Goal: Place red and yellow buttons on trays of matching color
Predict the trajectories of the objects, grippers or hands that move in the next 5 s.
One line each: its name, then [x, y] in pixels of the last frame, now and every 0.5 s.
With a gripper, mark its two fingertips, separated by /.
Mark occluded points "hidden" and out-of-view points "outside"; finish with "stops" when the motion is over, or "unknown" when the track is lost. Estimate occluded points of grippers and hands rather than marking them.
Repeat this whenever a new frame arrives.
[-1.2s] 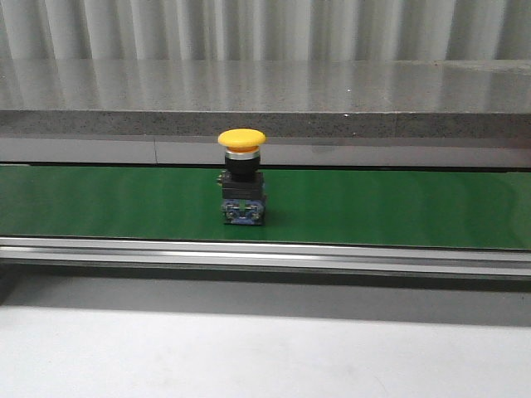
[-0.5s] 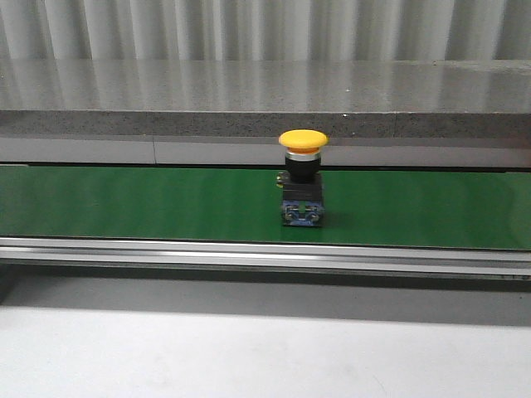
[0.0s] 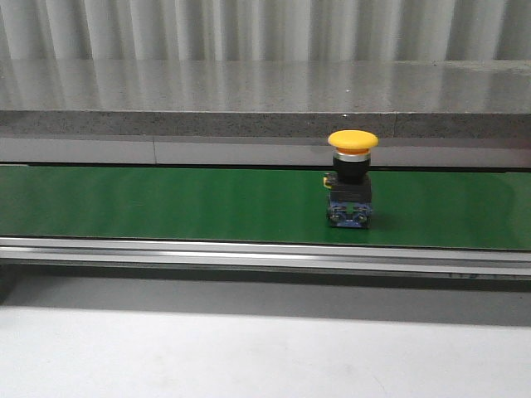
yellow push button: [350, 179] [398, 180] [446, 181] [486, 180] hidden hidden hidden hidden hidden hidden hidden
robot's right gripper: outside outside outside [477, 157]/[523, 153] outside outside outside outside outside outside outside

